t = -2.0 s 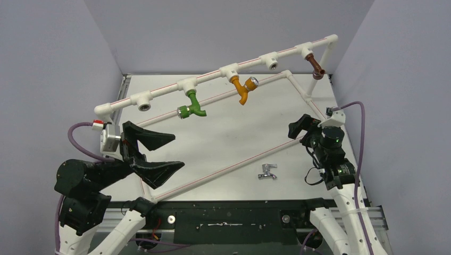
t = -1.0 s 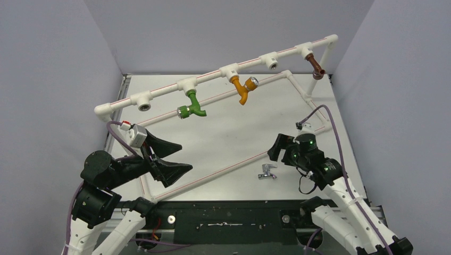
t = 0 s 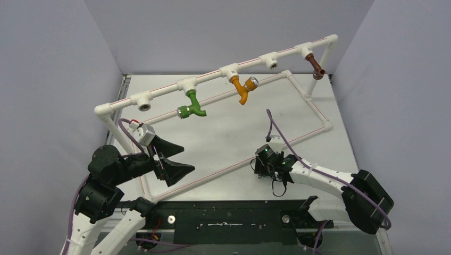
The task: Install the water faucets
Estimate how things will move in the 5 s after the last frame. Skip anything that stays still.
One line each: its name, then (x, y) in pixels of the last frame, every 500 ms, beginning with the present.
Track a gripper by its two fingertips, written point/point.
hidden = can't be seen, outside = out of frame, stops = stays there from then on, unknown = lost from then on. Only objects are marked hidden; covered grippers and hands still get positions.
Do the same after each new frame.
chrome faucet: (267, 173) hidden (252, 173) (235, 181) (218, 188) (206, 189) (204, 191) (204, 192) (204, 192) (204, 191) (205, 186)
robot's left gripper: (186, 148)/(195, 164) (188, 152)/(197, 166) (189, 159)/(198, 169) (191, 165)/(199, 171) (194, 172)/(201, 176) (197, 176)/(202, 178) (200, 180)/(202, 179) (202, 181)/(202, 181) (202, 182)/(202, 182) (202, 181)/(202, 181) (200, 175)/(200, 175)
robot's right gripper: (260, 168)/(270, 169) (263, 168)/(268, 169) (250, 168)/(255, 167) (230, 181)/(232, 176) (218, 192)/(217, 185) (207, 193)/(206, 187) (207, 196)/(205, 190) (207, 195)/(205, 189) (207, 196)/(204, 188) (211, 192)/(208, 177) (218, 175)/(218, 158)

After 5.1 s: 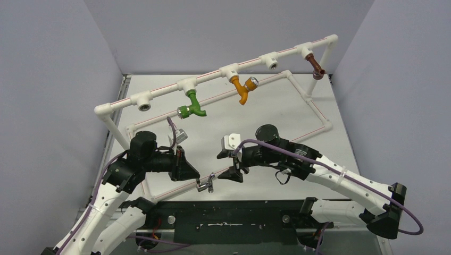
chrome faucet: (206, 185) (206, 189) (205, 190) (204, 191) (207, 190) (214, 188) (218, 171) (211, 160) (203, 158) stops
robot's left gripper: (200, 174)/(200, 174) (202, 179)/(202, 179) (201, 181)/(201, 181) (201, 181)/(201, 181) (201, 180)/(202, 182) (195, 164)/(202, 181) (199, 162)/(205, 177) (202, 160)/(204, 174) (201, 158)/(201, 170) (200, 159)/(200, 166) (200, 160)/(200, 162)
robot's right gripper: (218, 174)/(217, 158) (216, 183)/(214, 170) (212, 191)/(210, 179) (211, 190)/(210, 182) (211, 187)/(211, 185) (222, 187)/(222, 184) (228, 172)/(229, 169) (219, 164)/(219, 162) (210, 162)/(211, 160) stops

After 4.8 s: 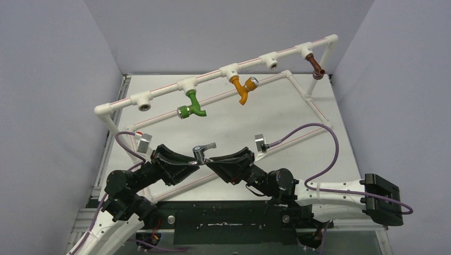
chrome faucet: (202, 156) (204, 157) (205, 161) (207, 164) (209, 167) (209, 167) (209, 167) (209, 167) (210, 167) (219, 155) (236, 139)
robot's left gripper: (200, 160)/(200, 163) (200, 160)/(200, 162) (202, 164)/(202, 166) (203, 168)/(203, 169) (206, 170)/(206, 172) (206, 170)/(205, 172) (206, 170)/(206, 172) (206, 170)/(206, 172) (207, 167)/(207, 173) (201, 157)/(206, 168) (192, 127)/(203, 140)
robot's right gripper: (209, 161)/(209, 159) (209, 161)/(210, 159) (220, 167)/(224, 154) (215, 183)/(216, 169) (213, 179)/(214, 171) (212, 177)/(213, 172) (211, 174)/(212, 171) (212, 173)/(212, 171) (213, 172)/(213, 170) (220, 163)/(221, 161) (237, 145)/(239, 144)

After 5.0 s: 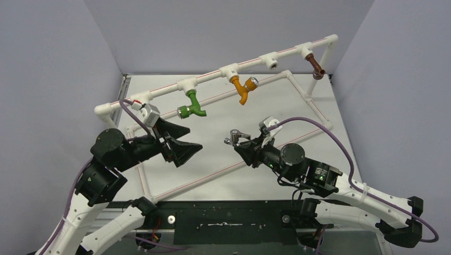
chrome faucet: (236, 139) (249, 131) (256, 127) (262, 123) (275, 109) (295, 86) (289, 83) (288, 76) (283, 73) (283, 71) (280, 69)
robot's left gripper: (192, 130)/(203, 143) (180, 83)/(201, 89) (137, 68)/(159, 64) (129, 80)/(150, 73) (120, 78)/(141, 71) stops
robot's right gripper: (236, 145)/(239, 144) (250, 138)/(252, 137) (257, 133)/(259, 132) (260, 131)/(263, 130) (275, 111)/(278, 111) (292, 92)/(295, 92) (287, 90)/(290, 89) (286, 82)/(289, 81) (283, 81)/(285, 80) stops

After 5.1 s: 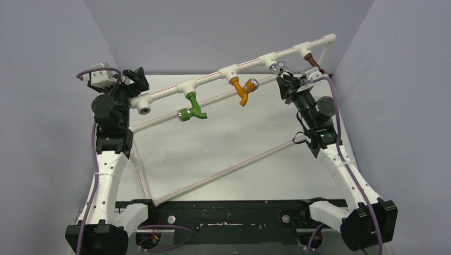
robot's right gripper: (279, 78)/(282, 76) (279, 77)/(281, 76) (278, 76)/(281, 75) (278, 75)/(281, 75) (279, 75)/(281, 75) (280, 74)/(281, 76) (280, 75)/(279, 77) (278, 75)/(278, 77) (279, 71)/(276, 81) (285, 71)/(283, 84) (285, 82)/(295, 89)

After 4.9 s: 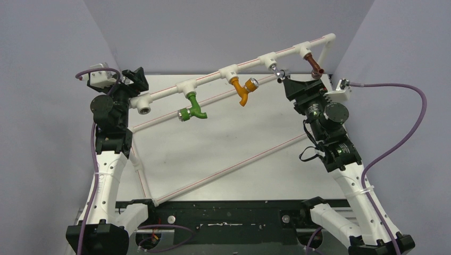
chrome faucet: (281, 75) (281, 75) (281, 75) (281, 75) (280, 75) (278, 75) (276, 75) (275, 77) (272, 79) stops
robot's right gripper: (285, 81)/(294, 90) (283, 86)/(303, 81) (279, 88)/(299, 74) (276, 83)/(292, 71) (274, 78)/(286, 67) (275, 74)/(278, 71) (274, 73)/(278, 71) (275, 73)/(279, 73) (277, 73)/(278, 75) (279, 73)/(279, 76) (273, 67)/(279, 78)

